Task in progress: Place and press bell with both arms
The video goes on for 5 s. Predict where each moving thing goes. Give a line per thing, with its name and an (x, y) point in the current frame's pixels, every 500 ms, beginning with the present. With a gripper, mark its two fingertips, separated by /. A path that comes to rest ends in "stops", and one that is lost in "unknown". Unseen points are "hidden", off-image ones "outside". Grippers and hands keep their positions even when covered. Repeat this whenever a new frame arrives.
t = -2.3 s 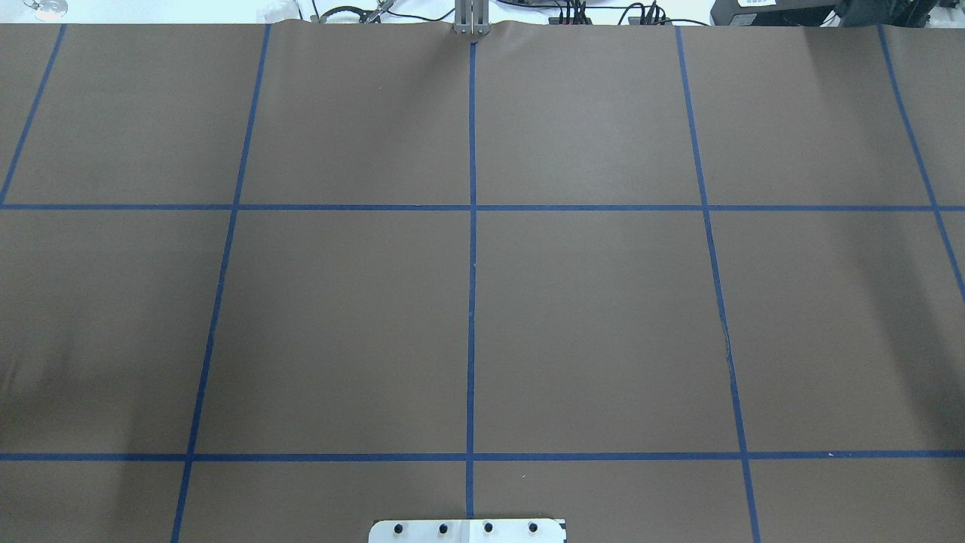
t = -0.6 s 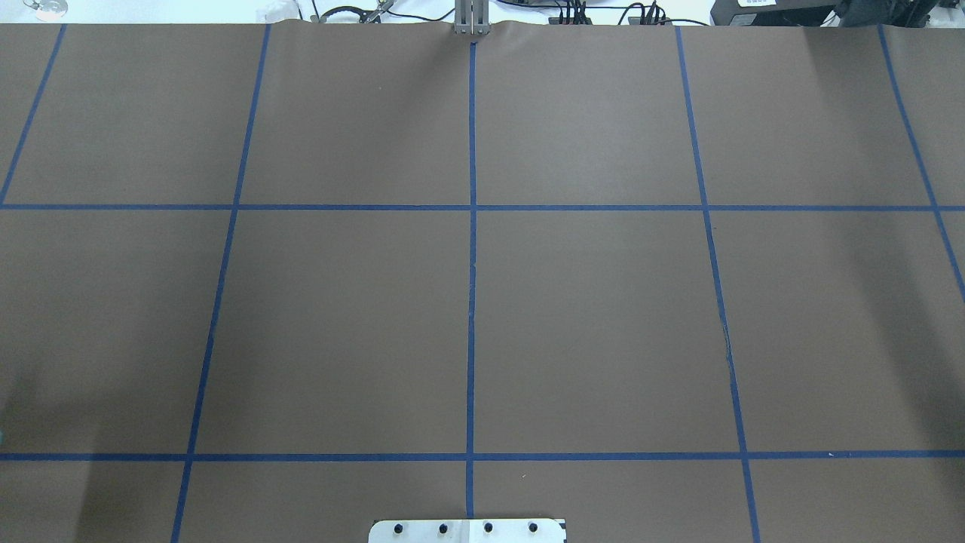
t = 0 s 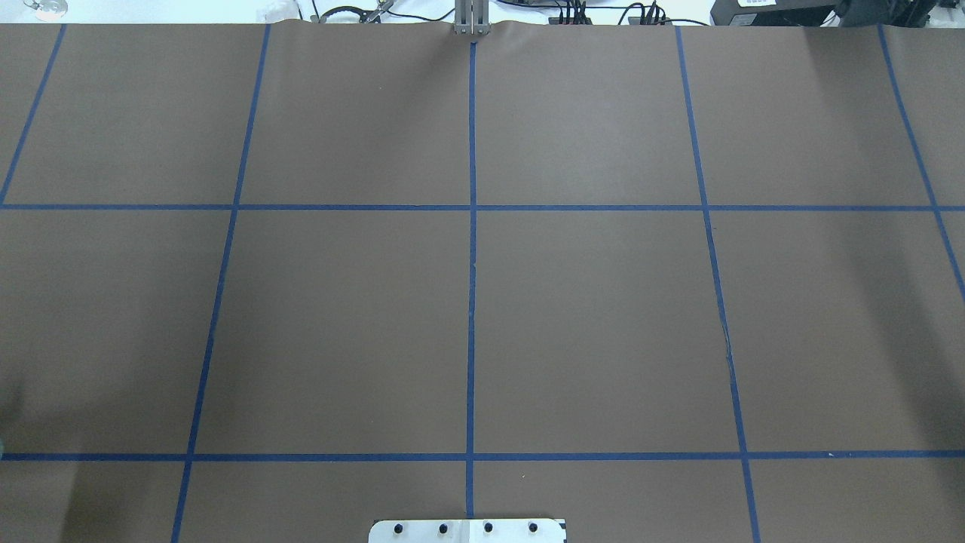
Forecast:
light blue bell: hidden hidden hidden hidden hidden hidden hidden hidden (399, 226) (474, 241) (487, 246)
robot's left gripper: outside outside outside outside outside outside/(27, 253) (118, 203)/(163, 179) (260, 202)/(305, 190) (377, 216)/(418, 218) (462, 219)/(501, 227) (485, 221)/(522, 232)

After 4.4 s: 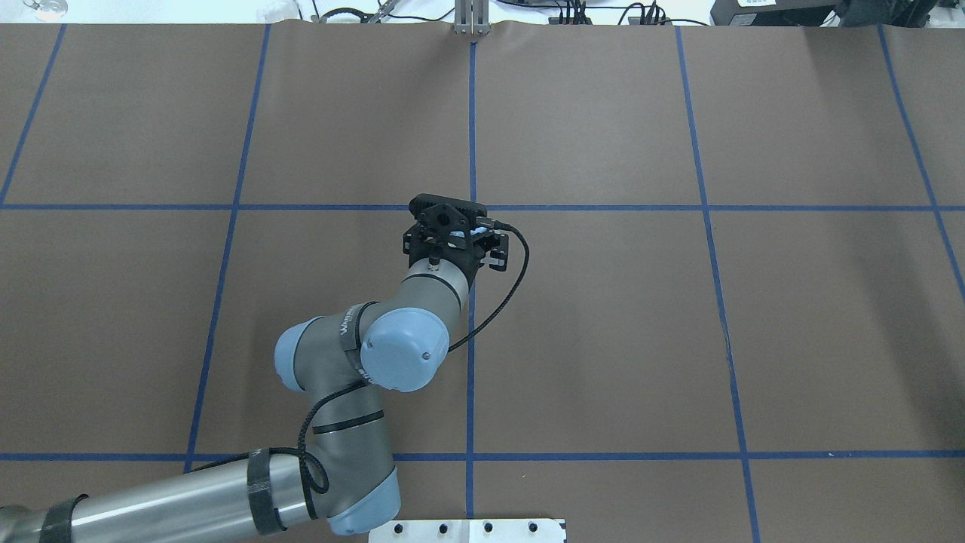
light blue bell: (472, 240) (484, 245) (493, 249) stops
robot's left gripper: (451, 217)/(490, 225) (483, 221)/(520, 231) (486, 223)/(522, 233) (483, 227)/(519, 237) (483, 224)/(519, 234) (475, 221)/(524, 234) (477, 211)/(529, 224) (447, 158)/(500, 167) (360, 90)/(414, 105) (250, 59)/(303, 80) (140, 44)/(193, 72)
robot's right gripper: outside outside outside outside outside outside outside outside (891, 141)/(951, 147) (738, 146)/(766, 151) (612, 180)/(612, 180)

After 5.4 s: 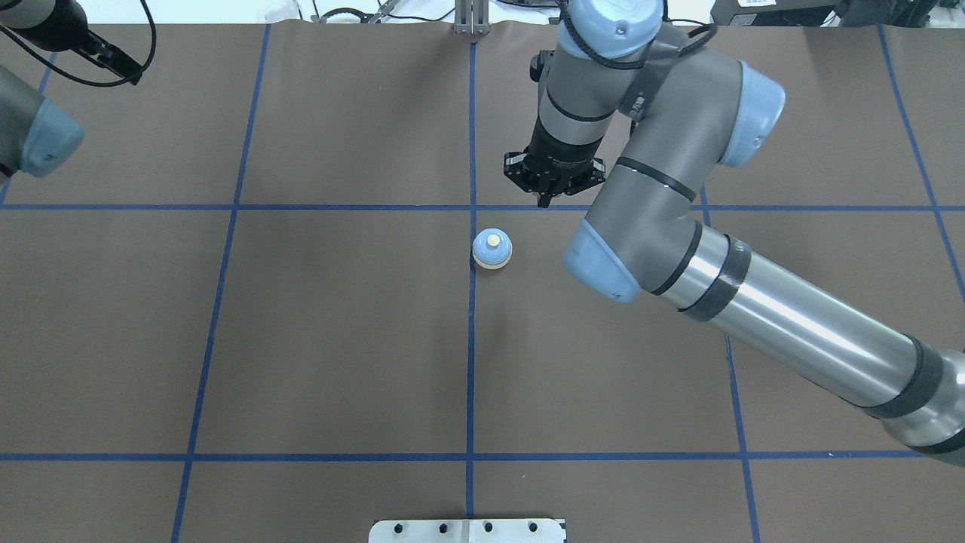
robot's left gripper: (83, 47)/(137, 77) (63, 50)/(118, 81) (58, 53)/(113, 85) (58, 54)/(112, 85) (57, 54)/(112, 85) (57, 54)/(112, 85) (56, 54)/(111, 85) outside/(53, 98) outside outside outside
robot's right gripper: (543, 202)/(543, 202) (497, 220)/(497, 220) (495, 231)/(495, 231) (497, 240)/(497, 240) (497, 245)/(497, 245) (494, 244)/(494, 244) (488, 213)/(498, 214) (572, 191)/(633, 194) (741, 197)/(803, 188) (930, 199)/outside outside

